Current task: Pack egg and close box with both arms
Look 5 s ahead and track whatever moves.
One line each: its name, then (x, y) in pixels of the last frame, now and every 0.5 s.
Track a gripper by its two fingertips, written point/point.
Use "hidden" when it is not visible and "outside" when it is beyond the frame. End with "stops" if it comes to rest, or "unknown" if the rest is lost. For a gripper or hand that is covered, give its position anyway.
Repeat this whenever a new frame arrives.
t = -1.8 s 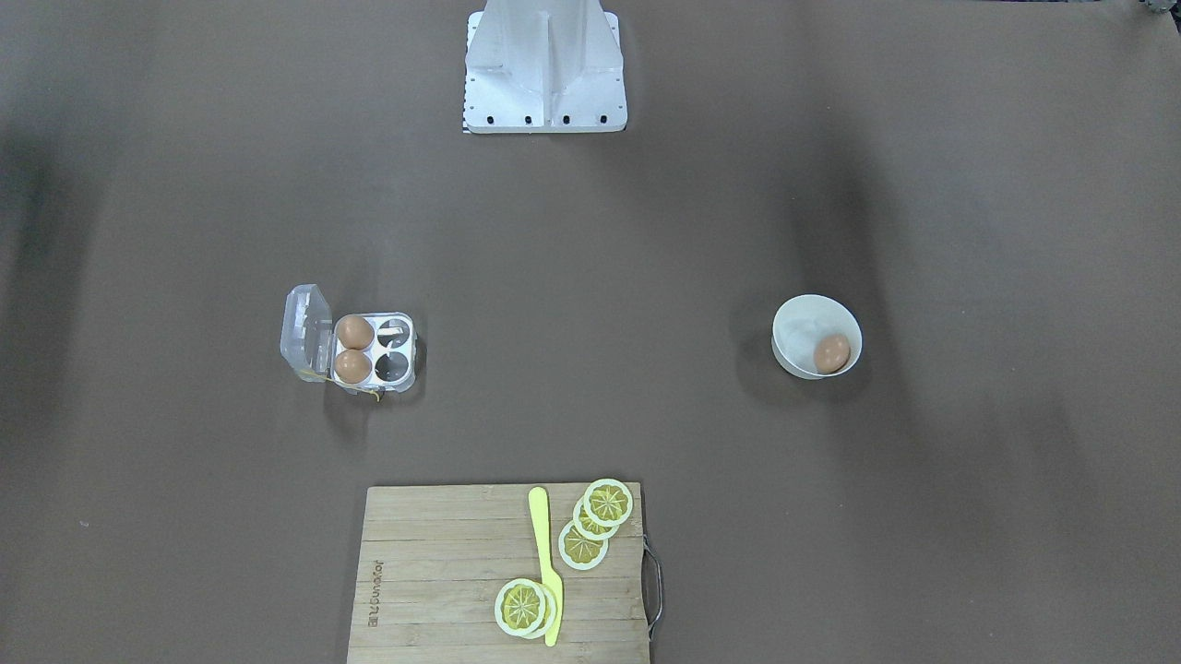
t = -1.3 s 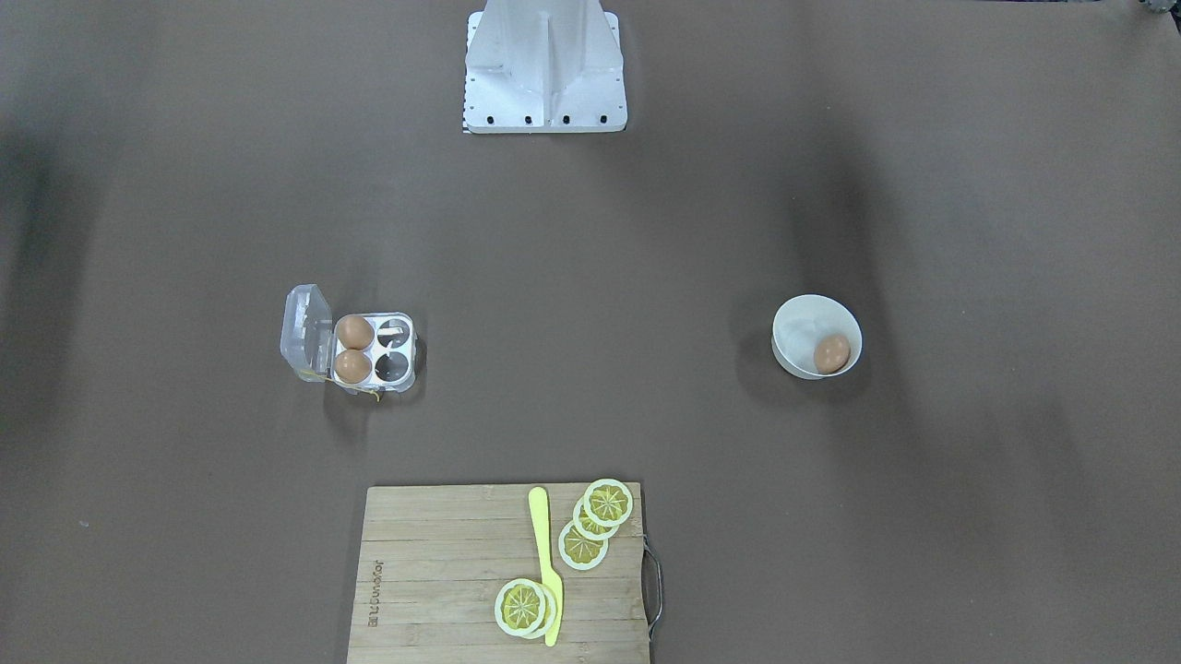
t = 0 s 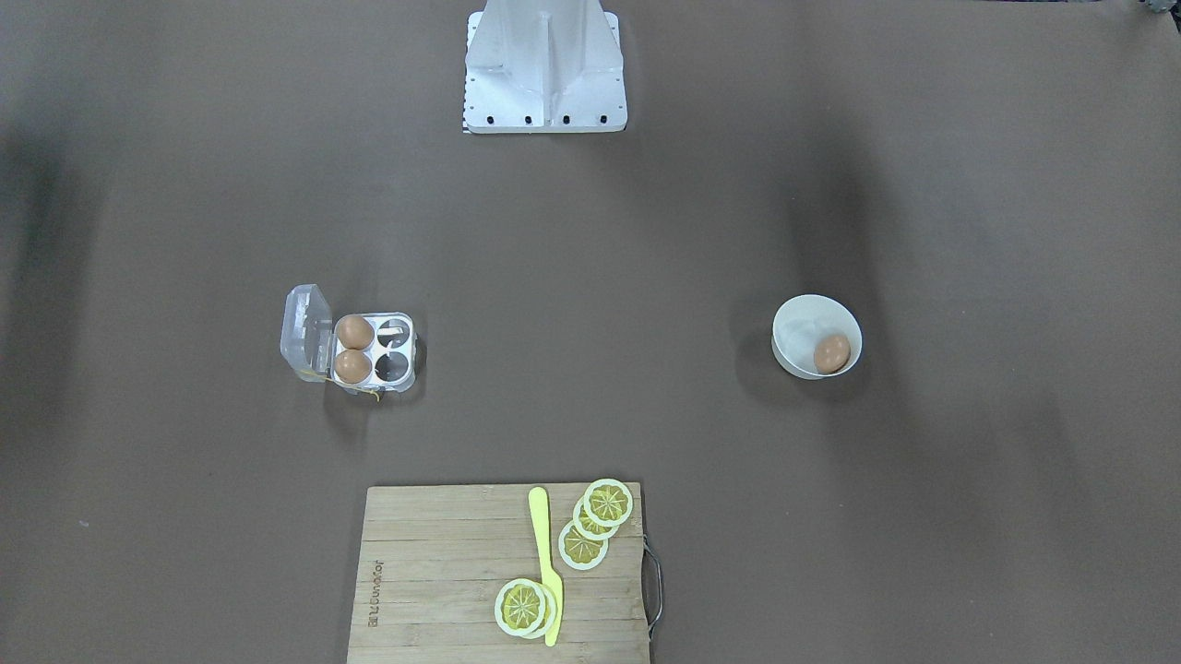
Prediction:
robot's left gripper: outside outside outside outside/(1179, 281) (1053, 302)/(984, 292) (900, 293)/(834, 293) (854, 311)/(793, 312) (856, 330)/(801, 327) (855, 340)/(801, 336) (851, 351)/(798, 347) (852, 352)/(799, 347)

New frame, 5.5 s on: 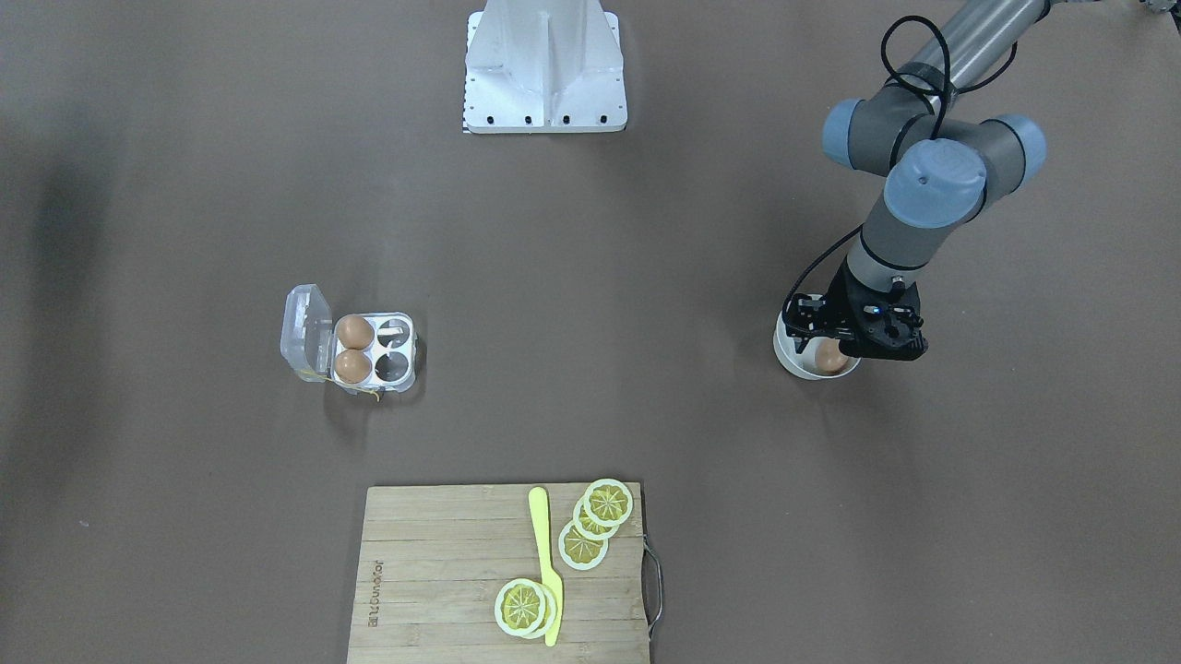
brown egg: (832, 352) (827, 354) (823, 354) (819, 354) (817, 354) (816, 354) (826, 338) (837, 319) (748, 328) (649, 340) (546, 339)
robot's left gripper: (852, 353)/(800, 349) (848, 353)/(795, 349) (843, 352)/(791, 347) (839, 352)/(795, 348) (838, 354)/(794, 350) (834, 357)/(795, 353) (830, 356)/(798, 352) (850, 323)/(817, 319) (804, 326)/(769, 320) (673, 354)/(639, 347) (548, 334)/(514, 325)

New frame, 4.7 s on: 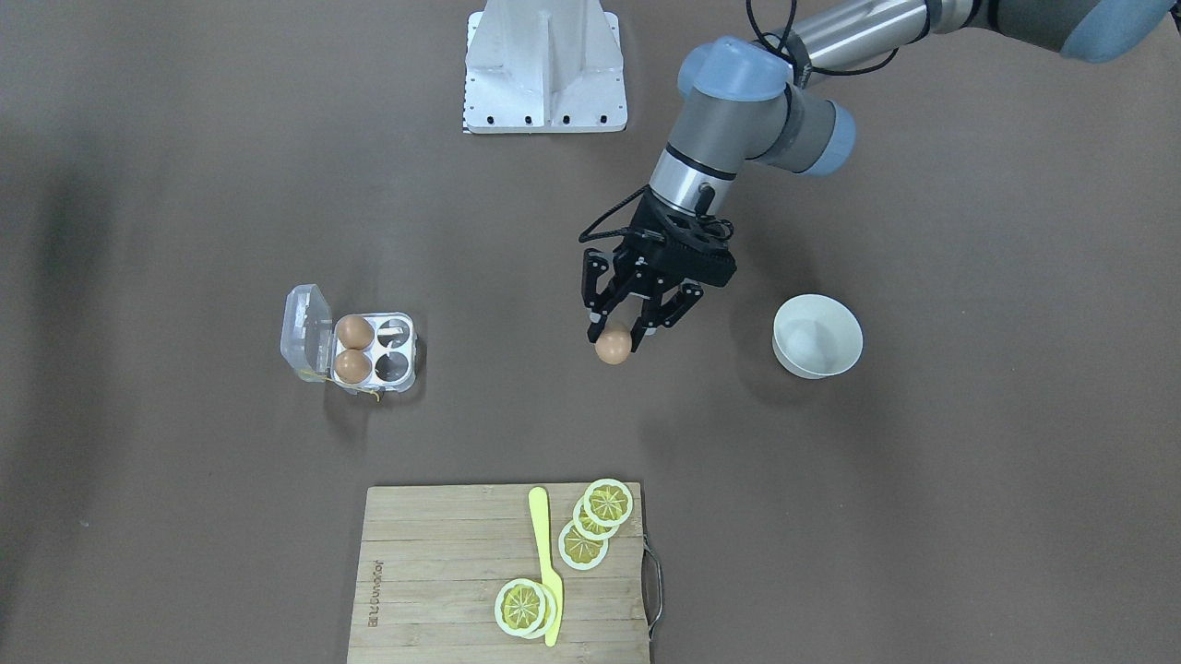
brown egg: (613, 345) (507, 336) (435, 339) (395, 348) (392, 346) (390, 338) (388, 330) stops
robot's left gripper: (626, 349)/(592, 340) (513, 331)/(478, 322) (454, 355)/(417, 347) (411, 356)/(373, 349) (411, 353)/(374, 346) (408, 341)/(372, 335) (405, 336)/(370, 329) (402, 335)/(361, 326) (415, 333)/(345, 317) (417, 348)/(343, 330) (546, 376)/(469, 359)
robot's right gripper: outside outside outside outside outside outside outside outside outside outside (11, 286)/outside

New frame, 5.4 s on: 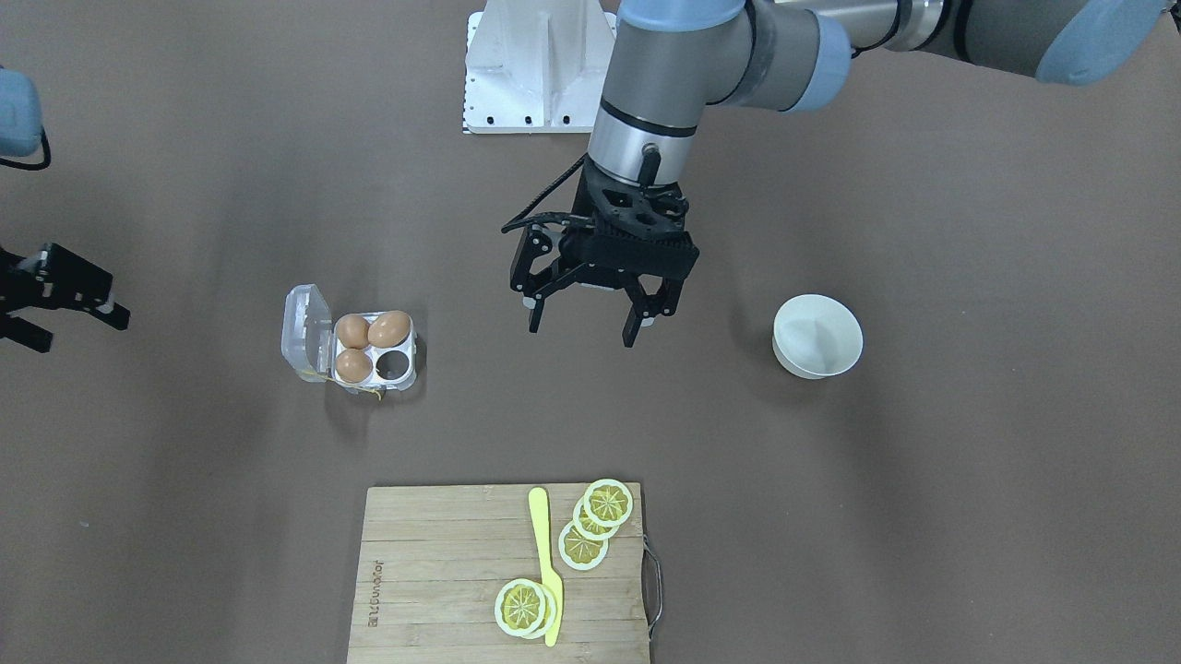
robot's left gripper: (623, 343)/(537, 328) (661, 325)/(573, 311) (664, 326)/(576, 311) (663, 327)/(576, 312) (665, 327)/(578, 313) (711, 321)/(629, 311) (913, 342)/(830, 340) (1133, 323)/(1038, 316) outside/(1124, 325) outside outside
robot's right gripper: (125, 316)/(49, 338) (211, 358)/(195, 362) (245, 353)/(245, 353) (335, 320)/(335, 320) (396, 304)/(396, 304) (401, 283)/(382, 288) (321, 280)/(250, 291) (104, 303)/(8, 311) outside outside outside

